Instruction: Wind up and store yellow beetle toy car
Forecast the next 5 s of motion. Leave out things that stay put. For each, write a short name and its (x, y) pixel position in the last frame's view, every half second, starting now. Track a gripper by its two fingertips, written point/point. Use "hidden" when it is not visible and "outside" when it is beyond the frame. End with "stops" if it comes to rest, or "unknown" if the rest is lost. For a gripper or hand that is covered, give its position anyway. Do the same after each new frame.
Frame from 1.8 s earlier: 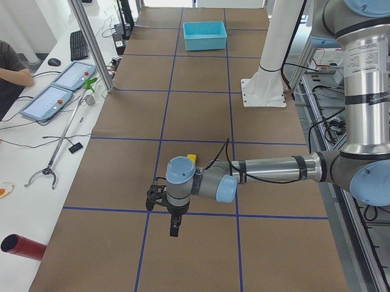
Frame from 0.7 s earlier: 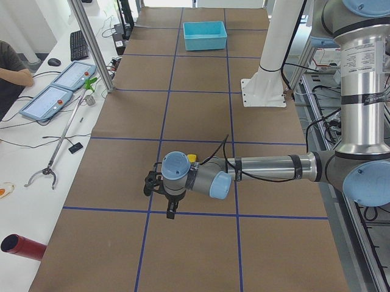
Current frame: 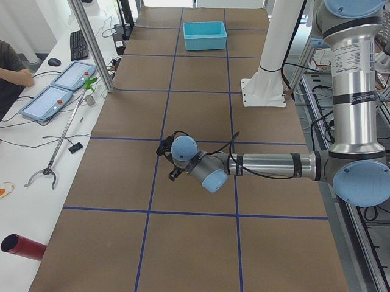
robot's left gripper: (175, 177)/(187, 162) (174, 172)/(188, 159) (176, 161)/(190, 150) (179, 155)/(198, 153) (180, 158)/(199, 158) (179, 164)/(198, 163) (181, 162)/(199, 162) (193, 156)/(211, 157) (202, 161)/(219, 163) (197, 163)/(214, 164) (188, 160)/(205, 161)

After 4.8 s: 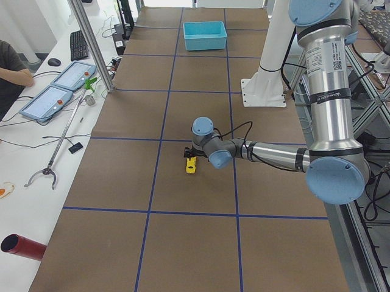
yellow beetle toy car: (191, 164) (191, 164) (191, 164) (191, 164) (191, 164) (191, 163) (189, 159) (184, 150) (180, 142) hidden hidden
robot's left gripper: (191, 160)/(208, 161) (186, 161)/(203, 162) (182, 162)/(199, 163) (183, 163)/(200, 164) (182, 164)/(198, 165) (186, 164)/(195, 164) (184, 161)/(192, 161) (181, 150)/(189, 150) (177, 139)/(185, 140) (178, 127)/(186, 128) (181, 124)/(188, 125)

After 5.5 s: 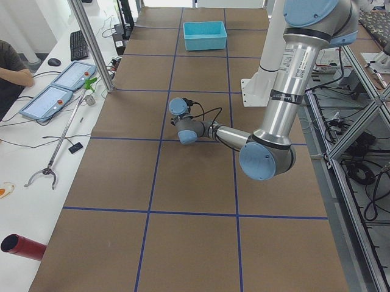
robot's left gripper: (182, 127)/(189, 128) (182, 130)/(189, 131) (183, 133)/(190, 134) (183, 137)/(190, 137) (182, 136)/(189, 137) (182, 128)/(189, 129) (182, 121)/(189, 122) (183, 122)/(190, 123) (183, 124)/(190, 125) (183, 126)/(190, 127) (183, 130)/(191, 130)

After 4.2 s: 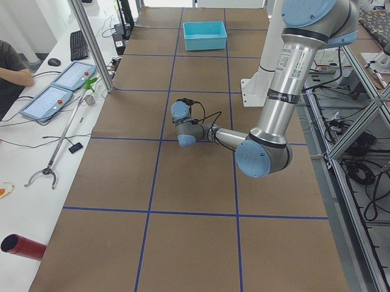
yellow beetle toy car: hidden hidden hidden hidden hidden (190, 87) (190, 80) (191, 69) (191, 57) stops
robot's left gripper: (183, 125)/(190, 126) (183, 128)/(191, 128) (183, 132)/(191, 133) (183, 137)/(191, 138) (182, 140)/(194, 141) (179, 142)/(194, 143) (170, 147)/(187, 146) (158, 174)/(175, 166) (155, 202)/(169, 187) (156, 214)/(168, 195) (157, 211)/(163, 189)

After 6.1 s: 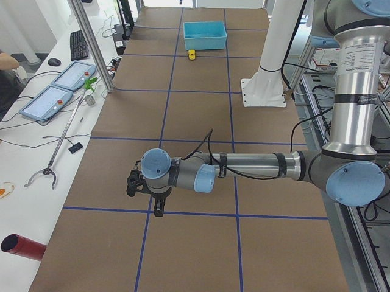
yellow beetle toy car: (191, 55) (191, 55) (191, 55) (191, 55) (191, 55) (191, 55) (191, 55) (191, 55) (189, 52) (187, 49) (184, 45)
robot's left gripper: (160, 211)/(164, 189) (163, 212)/(166, 190) (165, 214)/(168, 192) (166, 216)/(168, 193) stops
robot's right gripper: (180, 4)/outside (176, 15)/(169, 9) (185, 31)/(176, 28) (194, 42)/(183, 42) (199, 49)/(187, 48) (198, 47)/(187, 47) (196, 48)/(185, 48) (197, 51)/(186, 52) (196, 53)/(187, 53) (191, 49)/(186, 50) (185, 44)/(180, 45)

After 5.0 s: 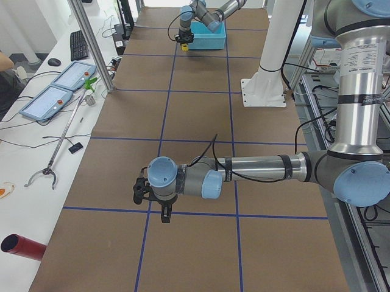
yellow beetle toy car: (185, 46) (179, 36) (184, 32) (190, 28) (196, 29) (199, 32) hidden hidden hidden hidden hidden
robot's right gripper: (186, 45)/(181, 45) (180, 35)/(175, 35) (185, 29)/(179, 29) (195, 25)/(189, 25) (198, 28)/(193, 28) (201, 32)/(194, 33) (201, 29)/(190, 29) (194, 12)/(184, 9) (192, 5)/outside (193, 1)/outside (194, 0)/outside

